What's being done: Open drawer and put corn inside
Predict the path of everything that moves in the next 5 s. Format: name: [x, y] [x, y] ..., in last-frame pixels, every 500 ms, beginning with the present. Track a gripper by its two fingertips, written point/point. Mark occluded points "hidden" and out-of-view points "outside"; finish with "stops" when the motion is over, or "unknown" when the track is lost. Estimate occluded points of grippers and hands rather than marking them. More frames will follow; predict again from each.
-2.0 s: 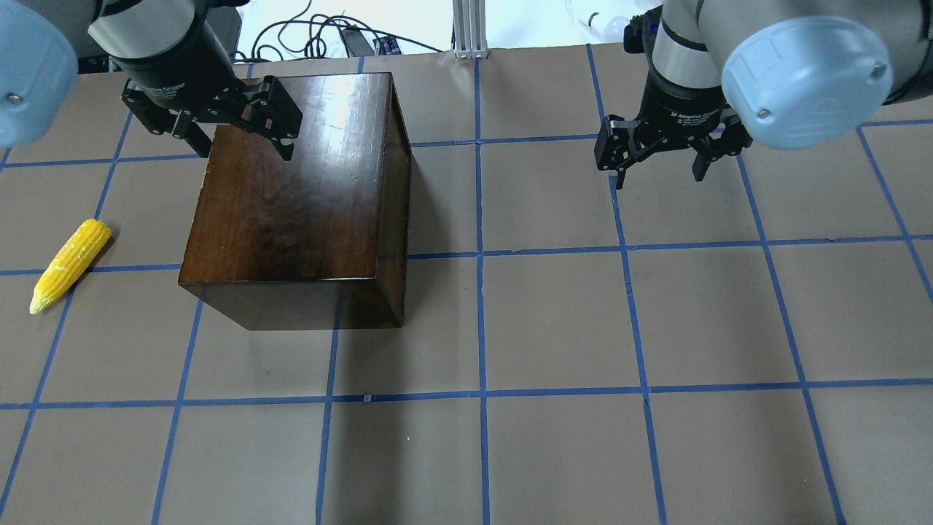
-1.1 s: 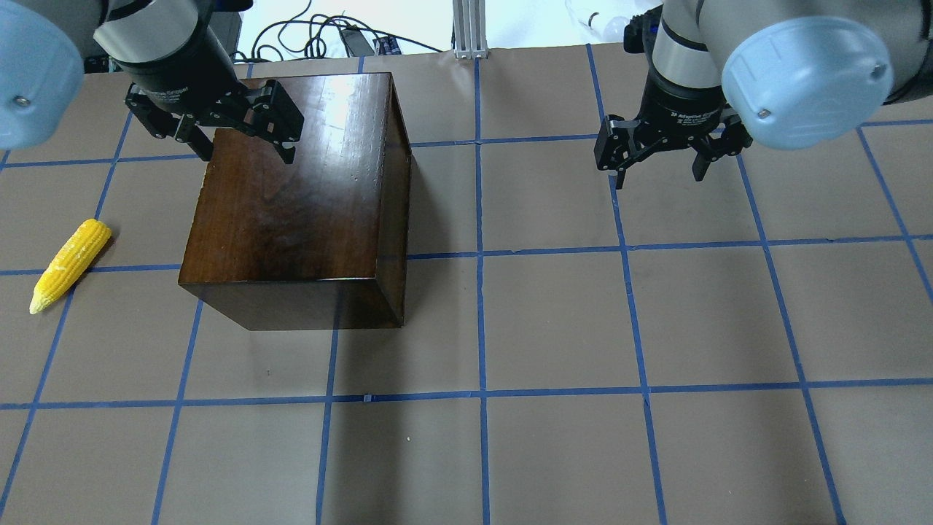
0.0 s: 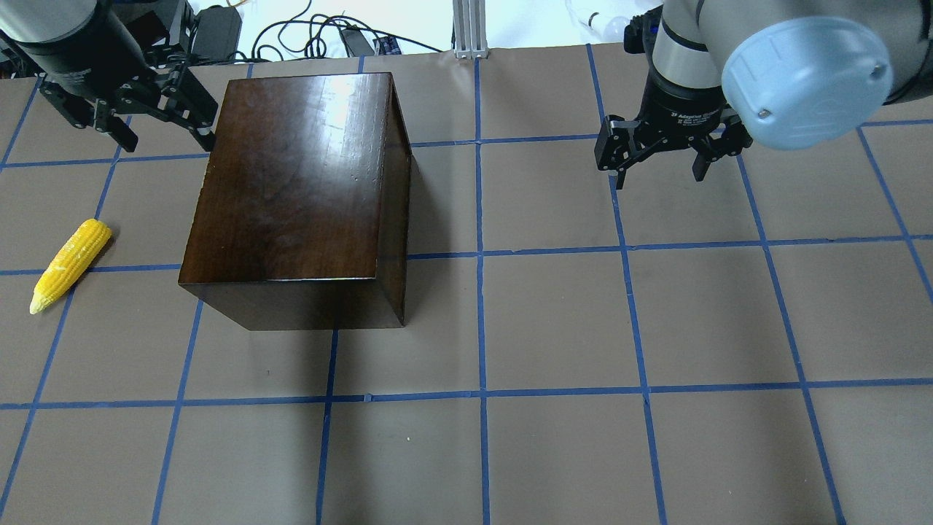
robot's left gripper: [138, 147]/[209, 146] [91, 164]/[151, 167] [100, 181]/[152, 179] [137, 193]/[183, 187] [156, 198]/[199, 190] [163, 200]/[206, 191] [170, 202]/[211, 193] [174, 204]/[214, 196] [175, 205]/[215, 197] [166, 200]/[207, 192] [148, 203]/[189, 194]

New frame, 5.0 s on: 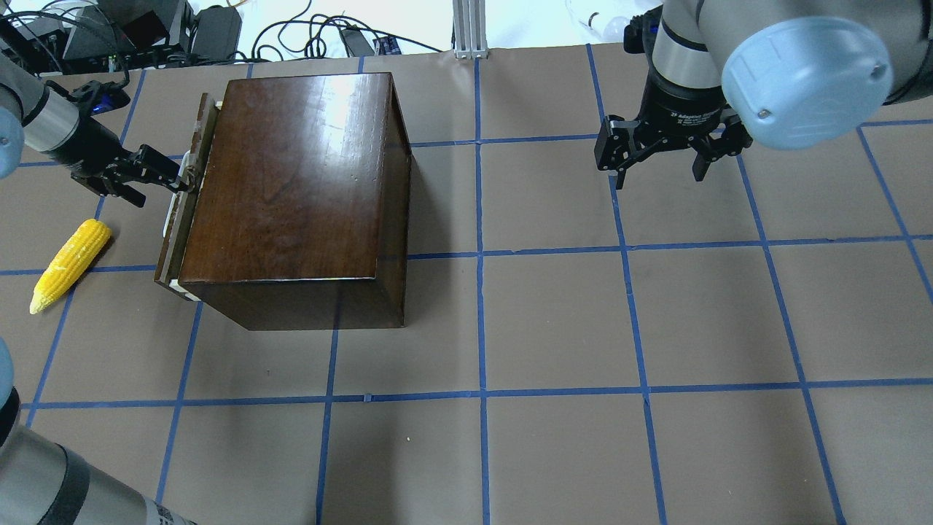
wooden drawer: [248, 197] [229, 199] [215, 200] [210, 200] stops
robot's left gripper: [148, 203]/[188, 194] [127, 208]/[167, 199] [111, 210]/[151, 200] [105, 211]/[146, 201] [96, 211]/[138, 201] [84, 204]/[127, 195] [40, 205]/[87, 207] [14, 216]/[55, 232] [25, 230]/[60, 250] [41, 250]/[76, 268] [56, 255]/[89, 272]

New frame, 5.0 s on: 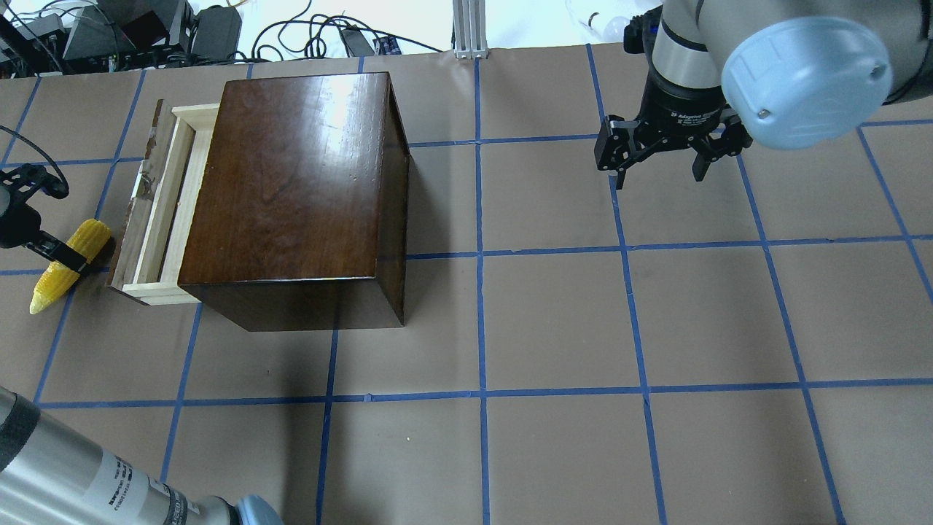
yellow corn cob: [71, 264] [71, 264] [58, 253] [44, 240] [28, 223] [24, 186] [65, 163] [127, 172] [156, 192] [169, 206] [176, 216]
robot's left gripper: [56, 255]/[90, 272] [60, 254]/[90, 270] [71, 259]/[84, 266] [64, 252]/[74, 257] [30, 222]/[42, 227] [12, 184]/[26, 188] [68, 159]/[85, 159] [131, 172]/[148, 171] [156, 189]/[172, 187] [166, 200]/[182, 199] [149, 198]/[192, 194]

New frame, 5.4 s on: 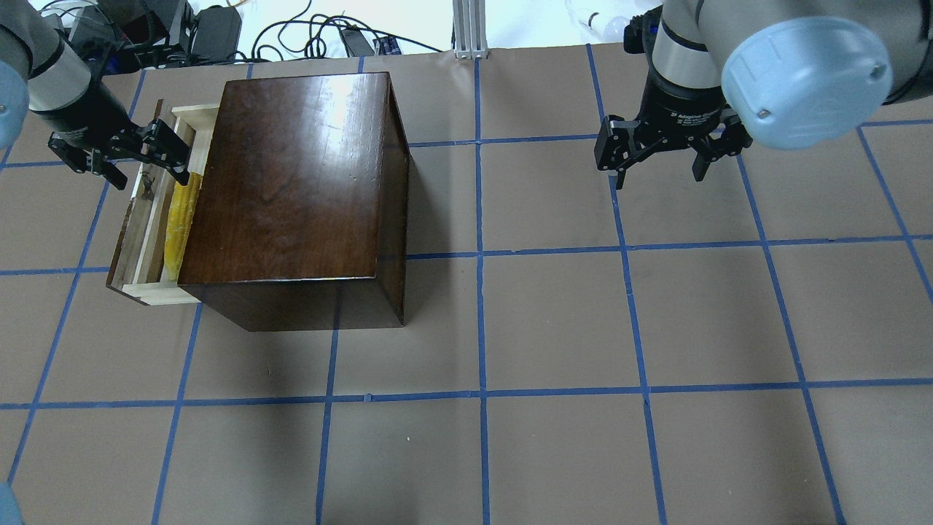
robot's left gripper: [127, 184]/[185, 180] [132, 158]/[200, 156] [223, 167]/[298, 164] [233, 157]/[310, 156] [210, 161]/[287, 160] stops

